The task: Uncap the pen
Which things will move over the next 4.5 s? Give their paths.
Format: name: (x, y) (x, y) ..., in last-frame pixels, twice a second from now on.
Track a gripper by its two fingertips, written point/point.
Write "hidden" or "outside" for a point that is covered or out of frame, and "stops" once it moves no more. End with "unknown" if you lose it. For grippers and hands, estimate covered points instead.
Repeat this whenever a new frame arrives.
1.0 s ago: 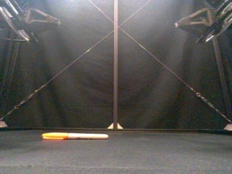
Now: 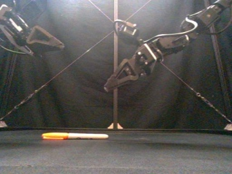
white marker with orange cap: (75, 136) (75, 136) (81, 124) (89, 110) (96, 95) (96, 84) (97, 73) (97, 64) (96, 62) (95, 60)
left gripper: (64, 46)/(62, 48) (62, 48)/(61, 51) (64, 47)/(63, 51) (66, 45)/(67, 51) (69, 43)/(71, 50) (74, 47)/(76, 55) (79, 50)/(81, 60) (84, 54)/(85, 64) (83, 55)/(83, 62) (82, 56)/(82, 60)
right gripper: (105, 88)/(107, 91) (101, 125)/(102, 124) (103, 123)/(105, 121) (108, 111)/(110, 109) (113, 99)/(114, 97) (112, 89)/(114, 88) (111, 79)/(113, 79) (111, 70)/(113, 71) (111, 66)/(113, 68) (111, 63)/(113, 65)

